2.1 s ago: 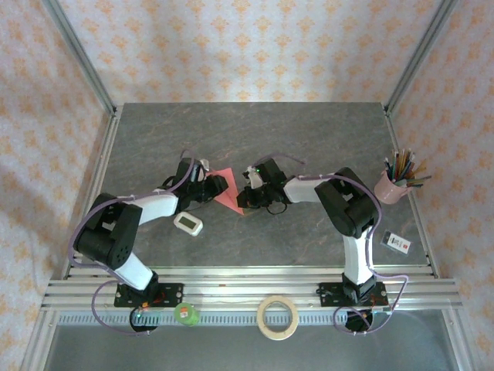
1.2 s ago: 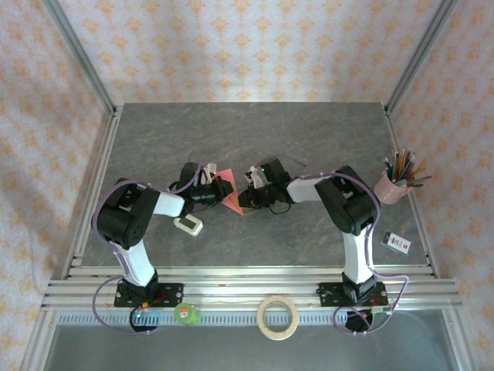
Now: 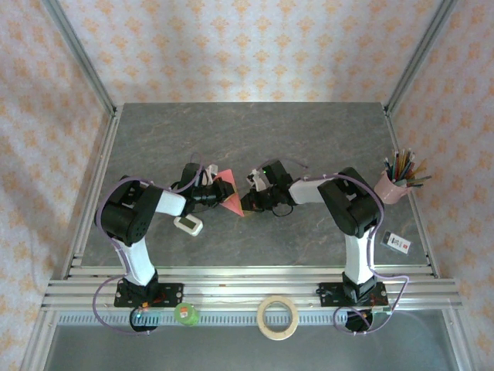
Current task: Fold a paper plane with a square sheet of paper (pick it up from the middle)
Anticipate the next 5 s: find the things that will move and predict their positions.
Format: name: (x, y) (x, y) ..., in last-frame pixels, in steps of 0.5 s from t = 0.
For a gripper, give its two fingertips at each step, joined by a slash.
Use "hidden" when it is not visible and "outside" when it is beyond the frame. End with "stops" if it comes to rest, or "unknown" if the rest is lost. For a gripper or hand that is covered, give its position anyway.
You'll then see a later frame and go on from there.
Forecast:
robot's right gripper: (240, 209)/(240, 209) (240, 209)/(241, 209) (240, 209)/(241, 209) (239, 209)/(241, 209) (241, 211)/(243, 211) (243, 212)/(244, 212) (243, 212)/(244, 212) (243, 212)/(244, 212) (243, 212)/(244, 212) (246, 206)/(250, 207) (235, 204)/(236, 204)

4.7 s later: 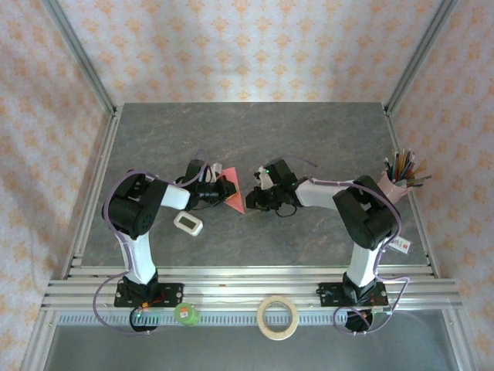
robot's right gripper: (245, 206)/(247, 206) (235, 203)/(235, 203) (236, 203)/(236, 203) (238, 204)/(238, 204) (242, 205)/(242, 205) (242, 206)/(242, 206) (239, 201)/(239, 201) (238, 200)/(238, 200) (248, 212)/(249, 212) (251, 212)/(252, 212) (240, 201)/(240, 201)

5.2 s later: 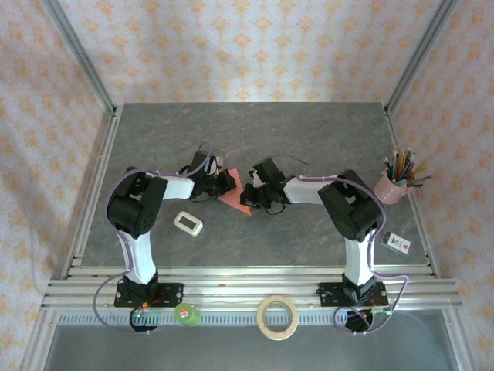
pink folded paper: (232, 189) (232, 189) (233, 189) (233, 189) (233, 189) (234, 189) (236, 190) (236, 190) (236, 190) (236, 183) (232, 163)
robot's left gripper: (235, 186)/(235, 186) (235, 176)/(235, 176) (240, 187)/(240, 187) (239, 188)/(239, 188) (228, 178)/(228, 178) (217, 169)/(217, 168) (195, 153)/(200, 148) (184, 177)/(198, 165) (182, 177)/(199, 166) (192, 177)/(206, 167) (223, 176)/(233, 169)
robot's right gripper: (241, 203)/(241, 203) (243, 204)/(244, 204) (244, 204)/(244, 204) (245, 205)/(245, 205) (246, 206)/(246, 206) (246, 206)/(247, 206) (241, 187)/(246, 189) (244, 178)/(253, 180) (243, 184)/(246, 185) (243, 176)/(243, 176) (241, 154)/(241, 154)

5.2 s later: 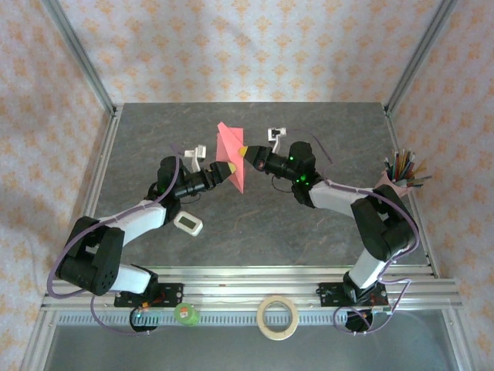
pink folded paper: (231, 155) (230, 156) (231, 156) (230, 158) (226, 153) (223, 148) (219, 142) (224, 155) (229, 167) (230, 170) (235, 175)
robot's left gripper: (228, 173)/(235, 168) (217, 174)/(228, 168) (223, 171)/(230, 168) (235, 163)/(239, 161) (237, 162)/(239, 161) (237, 163)/(238, 162) (224, 151)/(225, 151) (221, 161)/(222, 162) (229, 179)/(229, 180) (228, 179)/(231, 182) (241, 184)/(248, 187)
robot's right gripper: (240, 151)/(240, 152) (241, 152)/(242, 152) (242, 152)/(242, 152) (241, 154)/(241, 154) (242, 152)/(243, 153) (251, 149)/(254, 154) (280, 145)/(287, 151) (296, 152)/(306, 161) (301, 153)/(312, 162) stops

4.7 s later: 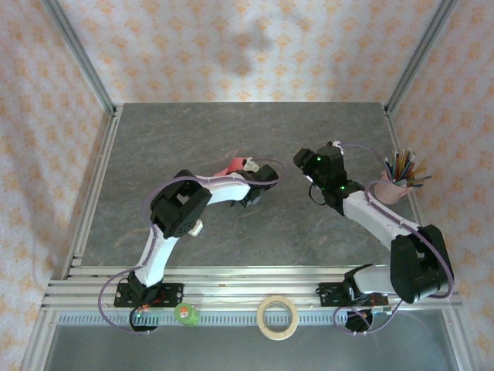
pink folded paper: (230, 171) (239, 179) (243, 182) (243, 182) (247, 185) (252, 188) (259, 192) stops
robot's left gripper: (228, 179)/(232, 182) (246, 187)/(255, 189) (230, 182)/(242, 180) (224, 185)/(235, 181) (224, 185)/(232, 181) (229, 187)/(235, 182) (245, 199)/(247, 196) (249, 191)/(250, 190) stops
robot's right gripper: (299, 155)/(310, 164) (299, 155)/(310, 164) (296, 157)/(307, 166) (293, 156)/(304, 166) (286, 163)/(297, 172) (271, 176)/(280, 183) (259, 194)/(261, 195) (259, 199)/(259, 199) (259, 199)/(259, 199) (266, 187)/(272, 192) (268, 194)/(271, 199)

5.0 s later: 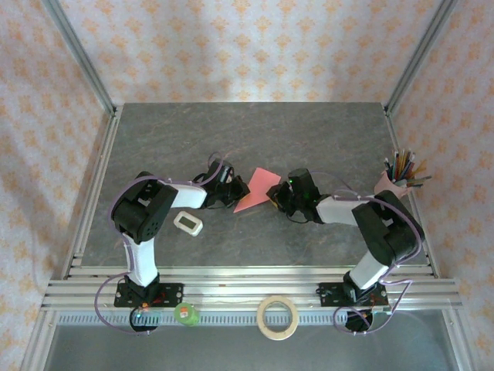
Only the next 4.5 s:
robot's left gripper: (248, 192)/(248, 192) (248, 192)/(248, 192) (248, 192)/(249, 192) (242, 186)/(247, 183) (242, 182)/(255, 186) (247, 187)/(259, 197) (253, 195)/(261, 207) (255, 195)/(261, 205) (257, 195)/(261, 202) (257, 198)/(258, 199)
robot's right gripper: (268, 194)/(271, 199) (268, 196)/(271, 201) (264, 195)/(266, 197) (265, 195)/(265, 195) (272, 192)/(272, 192) (273, 192)/(273, 193) (273, 190)/(273, 190) (272, 190)/(272, 191) (272, 191)/(272, 191) (274, 185)/(278, 192)

